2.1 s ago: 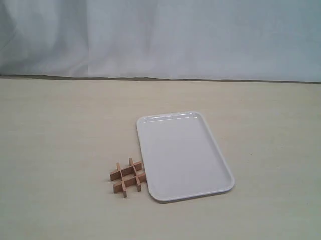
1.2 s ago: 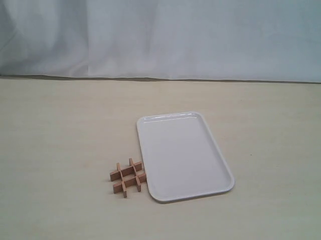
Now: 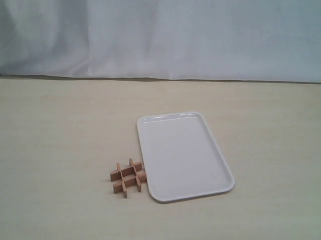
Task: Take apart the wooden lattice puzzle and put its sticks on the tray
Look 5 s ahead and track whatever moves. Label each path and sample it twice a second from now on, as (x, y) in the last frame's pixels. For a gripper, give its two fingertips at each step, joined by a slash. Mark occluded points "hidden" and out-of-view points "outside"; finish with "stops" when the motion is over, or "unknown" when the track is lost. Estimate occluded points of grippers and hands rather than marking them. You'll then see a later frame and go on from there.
notched wooden stick: (135, 175) (135, 175) (135, 175) (135, 175) hidden hidden hidden hidden hidden (128, 173) (146, 144)
notched wooden stick: (126, 171) (126, 171) (126, 171) (126, 171) (126, 171) (126, 171) (126, 171) (126, 171) (123, 171) (119, 172) (118, 172)
robot's right gripper: outside (249, 82)/(251, 81) (161, 170)/(163, 169) (141, 193)/(155, 183) (130, 192)/(144, 183) (128, 193)/(141, 184) (127, 191)/(141, 183) (130, 191)/(143, 182) (132, 190)/(145, 181) (134, 188)/(137, 186) (132, 173)/(135, 171)

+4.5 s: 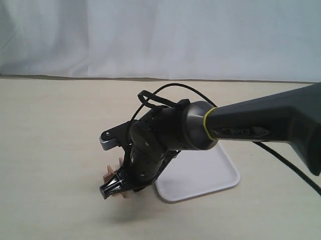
notched wooden stick: (128, 173) (147, 142) (164, 114) (154, 130) (154, 134) (153, 136) hidden hidden hidden hidden hidden
notched wooden stick: (116, 181) (116, 181) (116, 181) (116, 181) (116, 181) (116, 181) (116, 181) (116, 181) (114, 182) (112, 183) (123, 164)
robot's right gripper: (134, 187)/(137, 186) (132, 171)/(135, 169) (176, 127)/(179, 126) (159, 144)/(161, 143) (150, 142)/(164, 141) (140, 150)/(157, 141) (124, 197)/(141, 180) (116, 198)/(134, 183) (112, 201)/(128, 189) (116, 199)/(124, 193) (115, 188)/(118, 186)

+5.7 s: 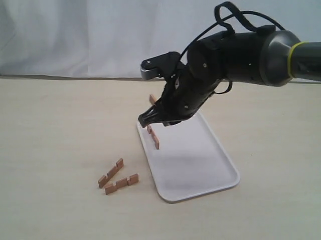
notched wooden stick: (158, 108) (167, 125) (161, 131) (161, 131) (161, 131) (161, 131) (161, 131) hidden (161, 131) stops
notched wooden stick: (122, 184) (122, 184) (122, 184) (122, 184) (122, 184) (122, 184) (122, 184) (122, 185) (120, 160) (186, 122) (177, 134)
robot's right gripper: (163, 123)/(165, 122) (172, 138)/(175, 137) (163, 140)/(173, 137) (160, 117)/(176, 111) (123, 156)/(134, 139) (115, 185)/(125, 157) (122, 199)/(128, 172) (123, 191)/(125, 178) (123, 168)/(123, 166) (186, 121)/(188, 120) (178, 132)/(182, 131)

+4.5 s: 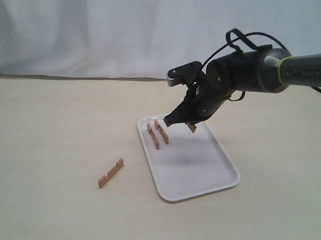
notched wooden stick: (186, 122) (177, 134) stops
robot's right gripper: (186, 121)/(188, 120) (178, 132)/(182, 131) (168, 119)/(182, 115) (120, 139)/(131, 125) (111, 182)/(120, 155) (112, 187)/(116, 161) (111, 187)/(113, 164) (113, 180)/(113, 178) (105, 171)/(109, 157) (123, 182)/(129, 164) (119, 182)/(124, 167)

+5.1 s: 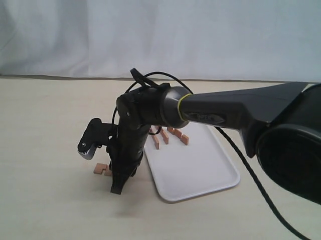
notched wooden stick: (110, 170) (156, 123) (193, 114) (203, 123) (197, 125) (192, 127) stops
robot's right gripper: (120, 180)/(123, 168) (135, 122)/(142, 113) (205, 120)/(215, 117) (198, 130)/(207, 126) (192, 130)/(205, 125) (198, 113)/(207, 109) (246, 150)/(248, 149) outside outside outside outside

